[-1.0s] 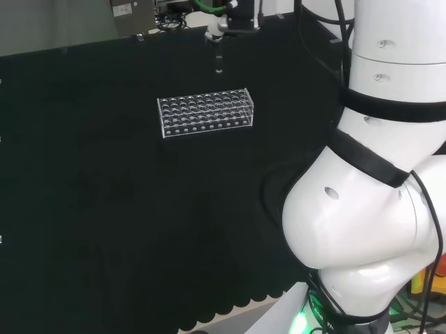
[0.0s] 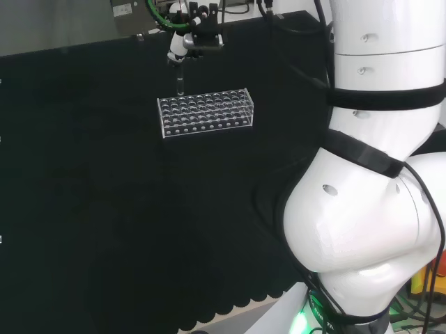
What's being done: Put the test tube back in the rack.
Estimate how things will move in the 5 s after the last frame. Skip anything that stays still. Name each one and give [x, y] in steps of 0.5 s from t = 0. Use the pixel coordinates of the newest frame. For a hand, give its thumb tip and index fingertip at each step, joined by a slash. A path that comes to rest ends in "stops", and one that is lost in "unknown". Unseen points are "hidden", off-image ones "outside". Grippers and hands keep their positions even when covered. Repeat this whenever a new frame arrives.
clear test tube: [180, 79] [176, 85] [179, 96] [177, 95] [175, 95] [174, 94] [174, 98] [176, 99] [176, 104] [177, 108] [177, 112]
robot hand: [174, 63]/[183, 63] [171, 71]/[179, 70] [173, 81]/[182, 79] [171, 81]/[180, 78] [168, 80]/[177, 78] [167, 80]/[176, 78] [167, 83]/[176, 81] [169, 84]/[178, 82] [169, 89]/[178, 86] [170, 93]/[179, 90] [169, 98]/[181, 94]

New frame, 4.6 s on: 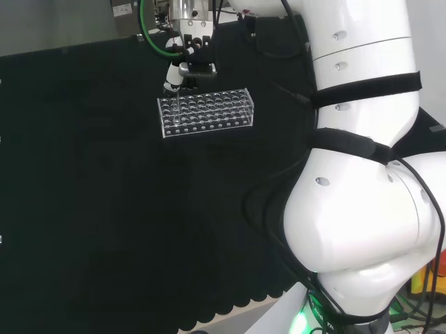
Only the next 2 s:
robot's hand: [172, 92] [172, 98] [171, 102] [174, 99] [174, 91]

